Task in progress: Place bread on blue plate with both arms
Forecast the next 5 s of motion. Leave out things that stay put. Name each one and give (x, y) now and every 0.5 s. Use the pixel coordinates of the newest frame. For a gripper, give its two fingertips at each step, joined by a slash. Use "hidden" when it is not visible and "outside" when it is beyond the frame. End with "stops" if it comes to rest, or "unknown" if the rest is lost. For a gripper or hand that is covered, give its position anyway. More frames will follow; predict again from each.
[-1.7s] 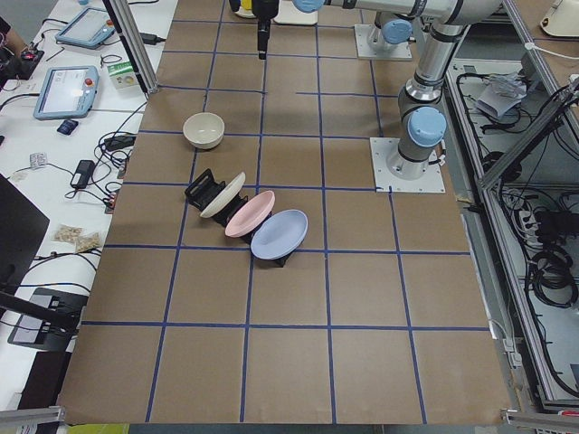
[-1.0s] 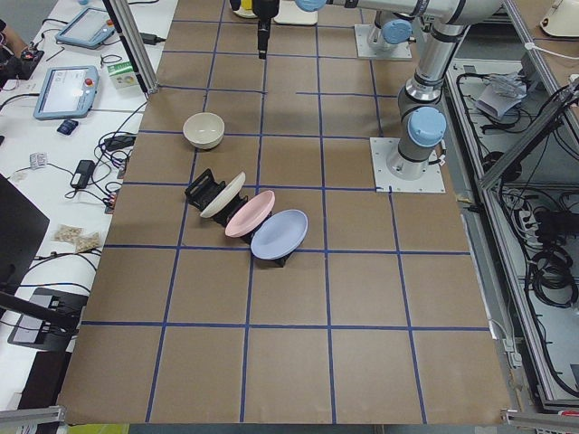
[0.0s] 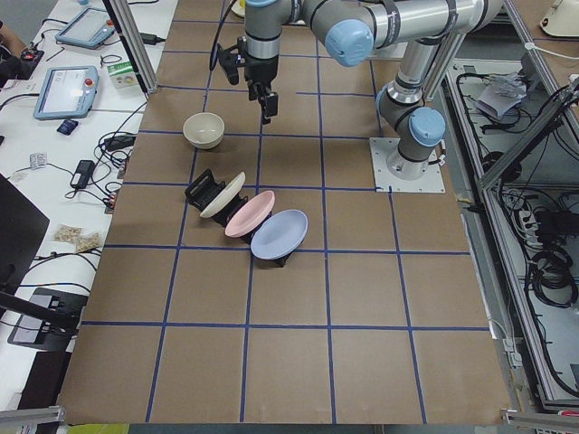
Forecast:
blue plate: (280, 234) (280, 234) (280, 234) (279, 234) (278, 234) (276, 235) (274, 235) (291, 239) (287, 206) (261, 145) (242, 97)
robot's left gripper: (265, 124)/(253, 102) (291, 195)/(272, 173) (301, 250)/(281, 228) (302, 257)/(285, 238) (296, 255)/(288, 246) (292, 251)/(292, 251) (292, 250)/(292, 250) (316, 256)/(316, 256) (323, 215)/(323, 215) (276, 137)/(276, 137) (254, 92)/(254, 92)

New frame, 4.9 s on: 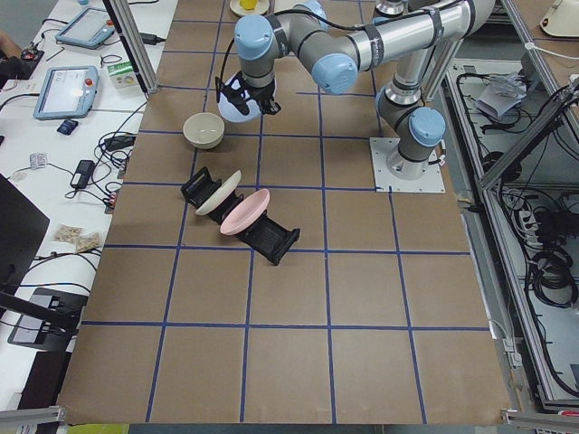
blue plate: (241, 98) (247, 95) (254, 92) (259, 90) stops
yellow ridged bread: hidden hidden hidden (276, 13) (267, 39) (257, 66) (258, 72) (259, 79) (260, 87) stops
robot's left gripper: (257, 97)/(257, 97) (260, 90)/(260, 90) (272, 98)/(272, 98) (271, 99)/(266, 93) (261, 89)/(248, 72) (269, 73)/(265, 54) (274, 72)/(278, 56) (274, 72)/(278, 56) (272, 74)/(276, 57) (268, 73)/(273, 56) (262, 68)/(266, 50)
robot's right gripper: outside outside outside (277, 17)/(278, 15) (267, 44)/(268, 42) (259, 70)/(259, 68) (258, 86)/(258, 84) (261, 91)/(261, 89) (259, 91)/(261, 82) (260, 76)/(264, 63) (257, 40)/(263, 29)

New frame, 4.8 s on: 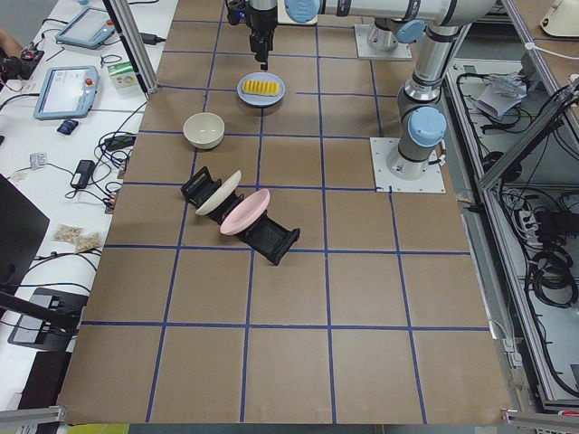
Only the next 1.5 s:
robot's right gripper: (259, 63)/(263, 51) (261, 14)/(267, 3) outside outside

